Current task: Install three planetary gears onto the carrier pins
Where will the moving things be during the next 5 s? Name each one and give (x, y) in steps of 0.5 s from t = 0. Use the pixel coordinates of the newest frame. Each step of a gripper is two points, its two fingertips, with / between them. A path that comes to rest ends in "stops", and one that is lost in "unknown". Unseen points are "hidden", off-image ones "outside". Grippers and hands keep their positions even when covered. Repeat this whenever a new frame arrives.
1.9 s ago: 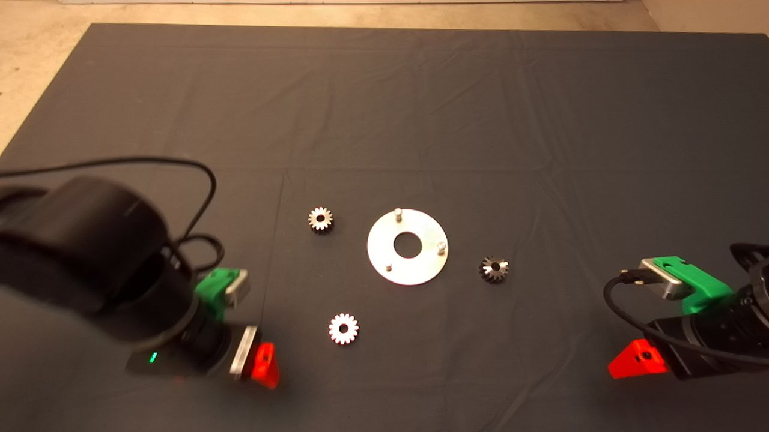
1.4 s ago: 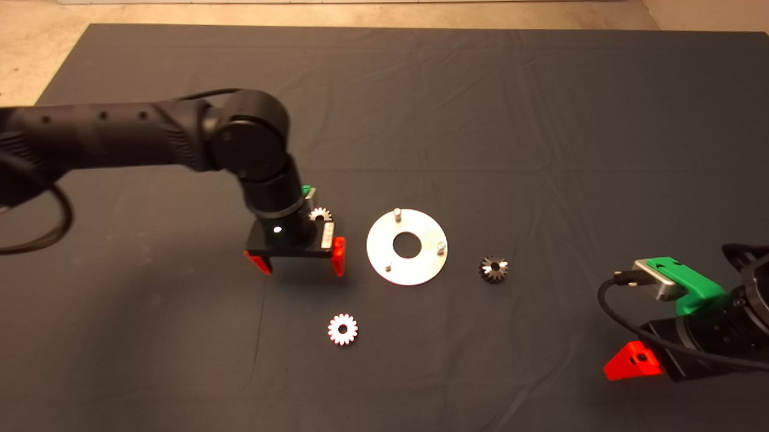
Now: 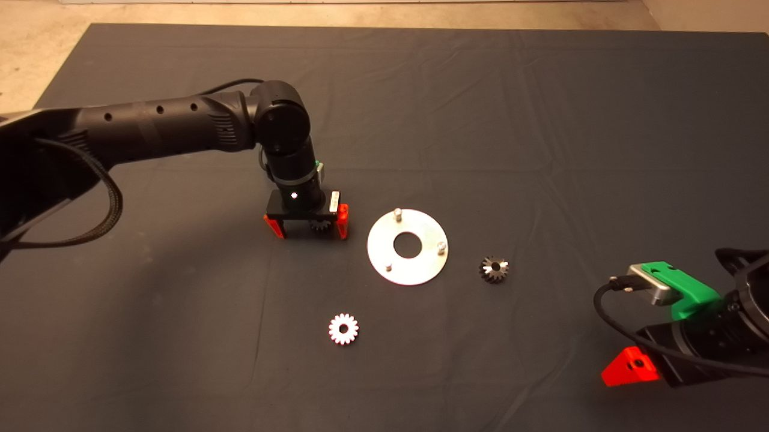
robot's left gripper: (290, 233)/(340, 231) (292, 232)/(342, 230) (301, 222)/(347, 221) (300, 219)/(345, 219) (302, 217)/(345, 217) (303, 218)/(343, 219) (304, 218)/(342, 219) stops

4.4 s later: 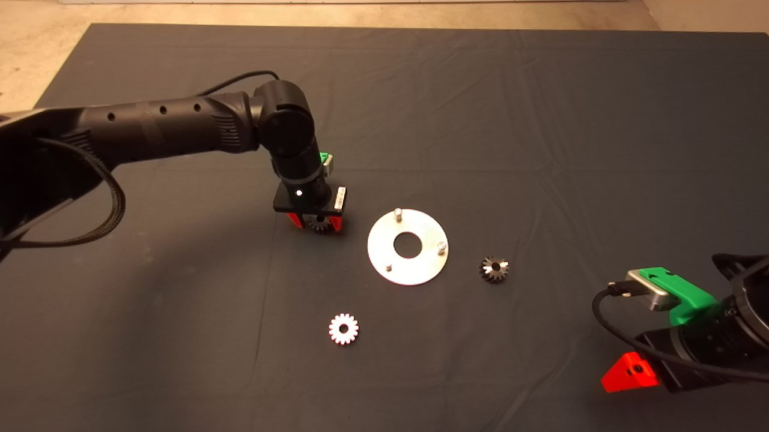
small steel gear: (320, 220) (320, 220) (320, 220) (320, 220) (320, 220) (320, 220) (319, 219) (334, 216) (373, 214) (392, 217) (386, 188)
robot's left gripper: (307, 222)/(335, 223) (308, 222)/(333, 223) (313, 216)/(337, 217) (312, 216)/(336, 217) (310, 218)/(331, 219) (311, 218)/(331, 219) (312, 219)/(330, 220) (316, 192)/(336, 191) (358, 212)/(379, 210) (381, 219)/(403, 217) (381, 192)/(401, 188)

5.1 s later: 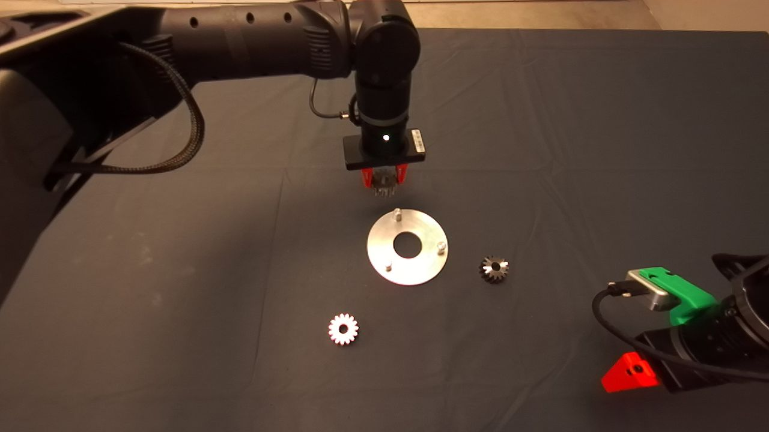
small steel gear: (384, 184) (383, 182) (384, 194) (387, 205) (392, 209) (396, 211) stops
robot's left gripper: (377, 186)/(396, 182) (374, 182)/(393, 178) (375, 198)/(393, 194) (376, 202)/(395, 198) (387, 204)/(406, 201) (388, 219)/(407, 216) (391, 218)/(410, 215) (394, 214)/(412, 211) stops

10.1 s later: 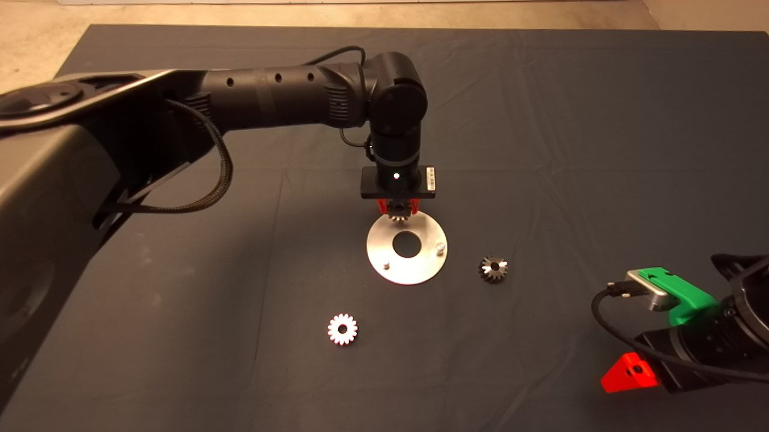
small steel gear: (399, 210) (387, 211) (381, 212) stops
robot's left gripper: (387, 210)/(406, 209) (377, 208)/(395, 208) (365, 210)/(388, 210) (367, 192)/(397, 194) (282, 223)/(321, 225) (216, 297)/(269, 294) (230, 301)/(283, 298) (244, 309)/(298, 308) (250, 330)/(305, 324) (284, 331)/(337, 328) (285, 332)/(337, 328)
robot's right gripper: (606, 382)/(672, 371) (606, 382)/(673, 372) (606, 382)/(672, 372) (606, 383)/(673, 372) (605, 382)/(670, 371) (568, 301)/(620, 286) (522, 274)/(569, 256) (503, 268)/(549, 250) (476, 262)/(521, 242) (472, 261)/(516, 240) (469, 262)/(511, 240)

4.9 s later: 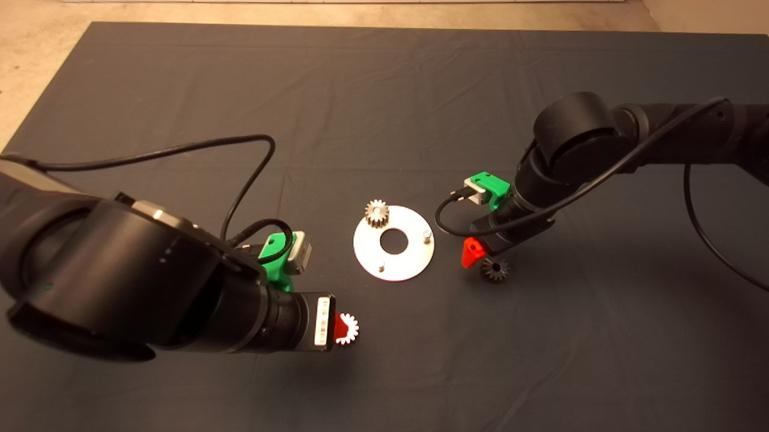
robot's left gripper: (287, 332)/(338, 328) (284, 332)/(336, 328) (282, 333)/(334, 329) (276, 332)/(327, 327) (275, 332)/(327, 327) (273, 331)/(324, 327) (258, 333)/(309, 331) (257, 337)/(307, 336) (251, 337)/(301, 340) (244, 357)/(295, 362) (228, 392)/(282, 398)
robot's right gripper: (469, 258)/(513, 237) (468, 264)/(509, 240) (467, 270)/(506, 244) (477, 272)/(513, 250) (481, 274)/(512, 253) (482, 276)/(509, 257) (484, 275)/(507, 259) stops

